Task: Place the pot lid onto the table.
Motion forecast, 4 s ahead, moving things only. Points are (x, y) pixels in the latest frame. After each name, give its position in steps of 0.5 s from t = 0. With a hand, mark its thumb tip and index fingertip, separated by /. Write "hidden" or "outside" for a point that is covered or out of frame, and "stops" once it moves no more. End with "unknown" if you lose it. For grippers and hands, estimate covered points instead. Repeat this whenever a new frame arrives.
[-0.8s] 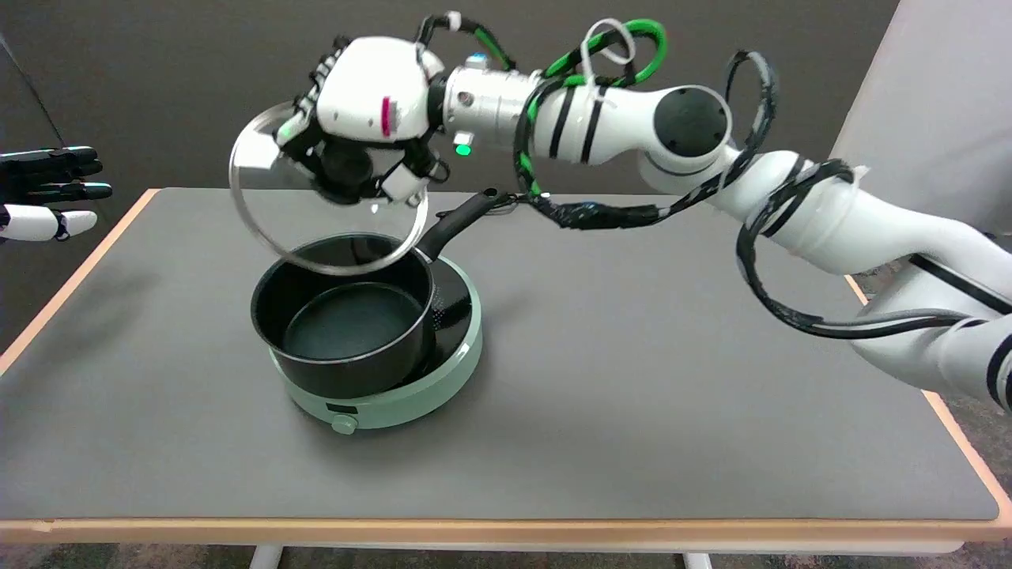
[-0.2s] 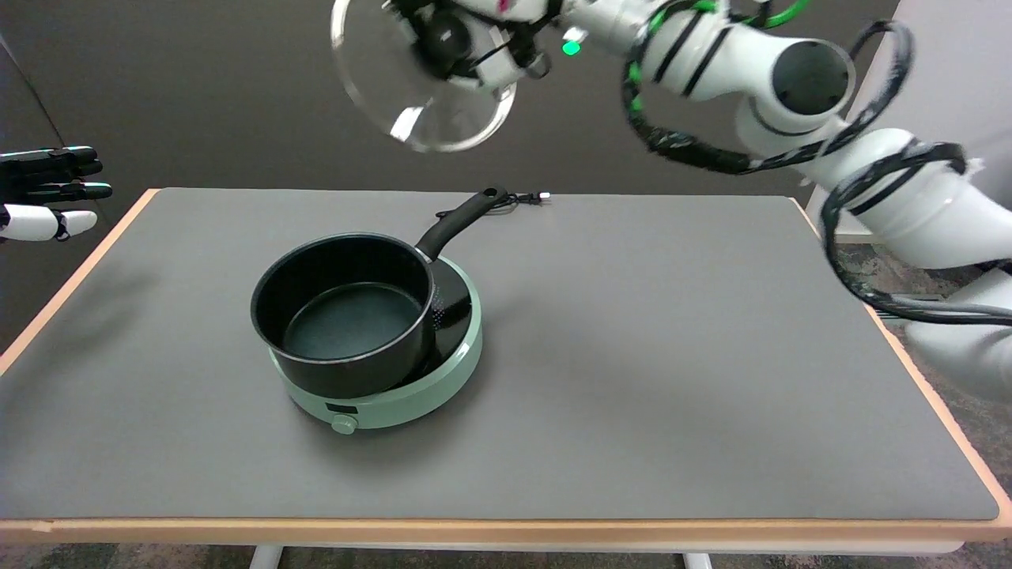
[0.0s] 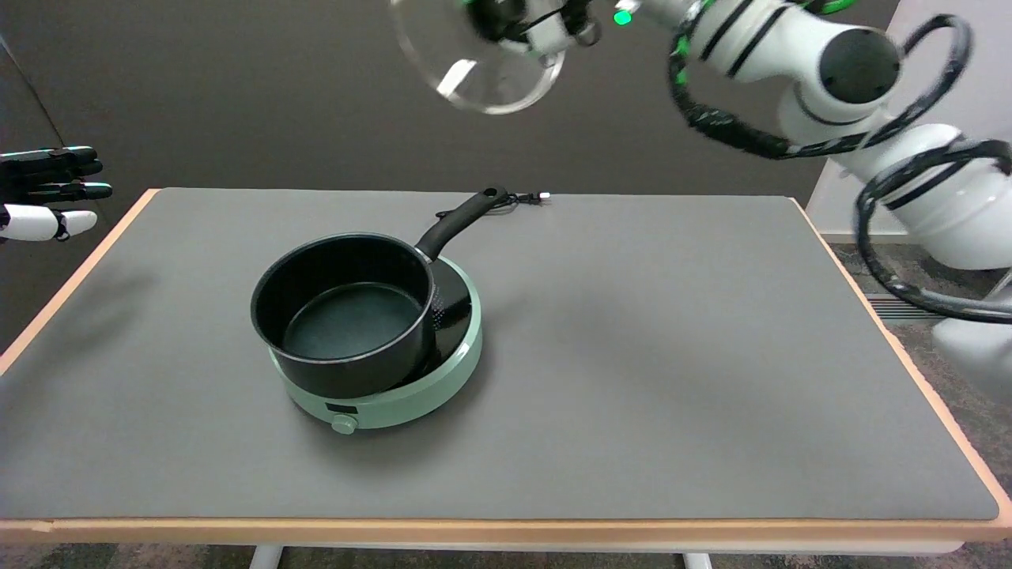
glass pot lid with black knob: (478, 32) (621, 17) (684, 92) (742, 166) (769, 218) (738, 248) (745, 257) (752, 266) (757, 273)
right robot hand: (514, 43)/(479, 27) (652, 25)/(623, 11) (709, 100)/(683, 87) (764, 174)/(738, 161) (789, 220)/(761, 210) (761, 250)/(732, 239) (764, 257)/(737, 245) (767, 264)/(742, 252) (770, 270)/(746, 258)

